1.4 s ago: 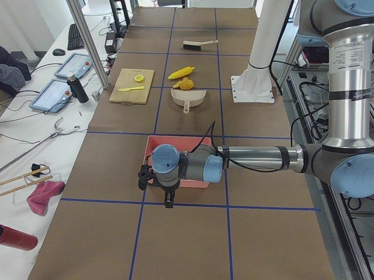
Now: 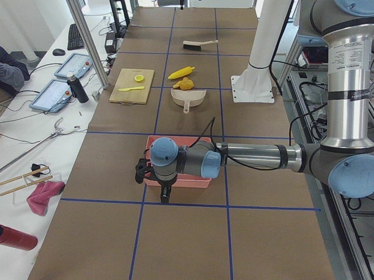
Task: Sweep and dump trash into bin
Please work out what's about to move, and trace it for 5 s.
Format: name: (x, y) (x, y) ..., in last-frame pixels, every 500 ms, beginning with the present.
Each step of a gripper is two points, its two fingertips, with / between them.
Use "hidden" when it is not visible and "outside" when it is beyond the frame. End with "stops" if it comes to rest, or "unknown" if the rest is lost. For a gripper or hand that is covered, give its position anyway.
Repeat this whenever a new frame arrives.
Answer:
beige hand brush with black bristles: (197, 45) (197, 45) (197, 45) (197, 45) (197, 45) (196, 44) (193, 41) (191, 38) (185, 44) (180, 52) (181, 60)
robot's left gripper: (167, 198)/(170, 177) (164, 192)/(168, 172) (156, 178)/(164, 159) (152, 152)/(165, 140) (169, 123)/(184, 116) (184, 113)/(199, 110) (188, 110)/(203, 108) (184, 109)/(199, 107) (181, 109)/(196, 107) stops
robot's right gripper: (184, 11)/(185, 7) (191, 25)/(192, 21) (202, 36)/(202, 31) (209, 45)/(209, 40) (211, 48)/(211, 42) (211, 48)/(211, 44) (211, 46)/(211, 45) (209, 40)/(208, 38) (201, 40)/(200, 37) (195, 49)/(194, 47) (200, 57)/(199, 54)

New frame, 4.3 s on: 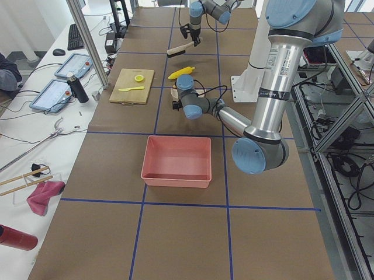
beige hand brush with black bristles: (179, 50) (180, 57) (183, 64) (185, 71) (187, 78) (192, 81) (197, 84) (197, 82) (193, 75) (189, 69) (180, 57)
yellow corn cob: (181, 73) (181, 73) (182, 77) (184, 81) (185, 85) (188, 88) (190, 91) (190, 92) stops
knobbly ginger root: (180, 83) (180, 83) (180, 86) (180, 89) (181, 92) hidden hidden hidden hidden hidden hidden
robot's right gripper: (197, 46)/(195, 44) (197, 54)/(196, 52) (205, 61)/(204, 58) (204, 67)/(203, 65) (204, 76)/(203, 74) (210, 84)/(209, 82) (212, 87)/(211, 85) (210, 86)/(210, 85) (208, 83)/(208, 82) (206, 70)/(206, 69) (196, 57)/(197, 56)

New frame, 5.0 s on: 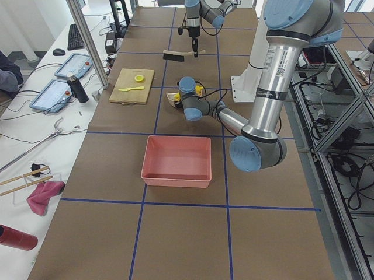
beige hand brush with black bristles: (179, 55) (182, 45) (185, 36) (187, 30) (189, 30) (189, 32) stops
beige dustpan: (184, 100) (183, 97) (182, 93) (177, 94) (173, 105) (175, 126) (178, 147) (181, 163) (185, 168) (187, 166) (188, 165)
yellow corn cob: (188, 93) (186, 89) (185, 85) (181, 85) (175, 95) (176, 113) (176, 131) (178, 148) (181, 153) (179, 151) (178, 149)
round yellow-brown potato: hidden hidden hidden hidden hidden hidden (192, 140) (193, 148) (193, 154) (184, 158) (175, 161)
knobbly ginger root: hidden hidden hidden (177, 92) (173, 103) (175, 124) (178, 145) (181, 161) (181, 167) (175, 171) (168, 175)
robot's left gripper: (184, 108)/(189, 108) (185, 106)/(190, 105) (185, 100)/(190, 100) (179, 102)/(184, 101) (175, 116)/(181, 114) (181, 132)/(186, 129) (193, 156)/(198, 151) (199, 172)/(204, 167) (203, 171)/(209, 167) stops
robot's right gripper: (196, 55)/(196, 54) (191, 41)/(191, 40) (197, 34)/(197, 32) (205, 30)/(205, 28) (204, 31)/(204, 30) (204, 33)/(203, 31) (203, 35)/(203, 33) (203, 35)/(203, 33) (203, 36)/(203, 32) (197, 32)/(197, 27) (186, 17)/(185, 12)

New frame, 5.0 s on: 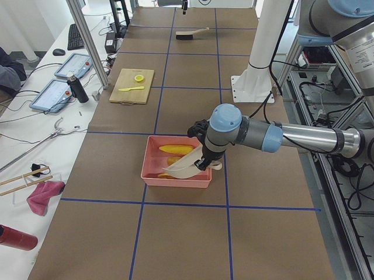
beige dustpan: (188, 165) (182, 148) (176, 130) (180, 118) (190, 100) (193, 95) (194, 95) (194, 96) stops
knobbly ginger root: (167, 176) (171, 176) (175, 176) (175, 176) (175, 176) (175, 176) (175, 176) (175, 176) (175, 176) (175, 176) hidden
robot's left gripper: (203, 169)/(209, 164) (194, 156)/(201, 152) (186, 136)/(193, 133) (188, 117)/(195, 117) (190, 104)/(195, 104) (190, 102)/(195, 103) (190, 103)/(195, 103) (186, 102)/(196, 103) (178, 102)/(192, 103) (167, 120)/(183, 118) (165, 163)/(178, 150)
robot's right gripper: (186, 15)/(185, 10) (184, 6)/(184, 0) stops

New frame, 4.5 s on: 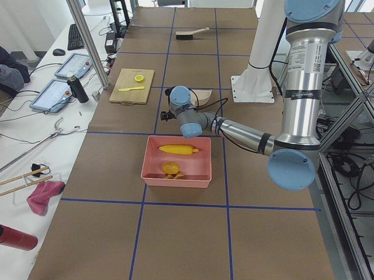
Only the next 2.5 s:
robot's left gripper: (167, 119)/(183, 118) (165, 162)/(178, 149) (173, 202)/(177, 181) (185, 222)/(184, 200) (188, 215)/(185, 192) (187, 213)/(183, 191)

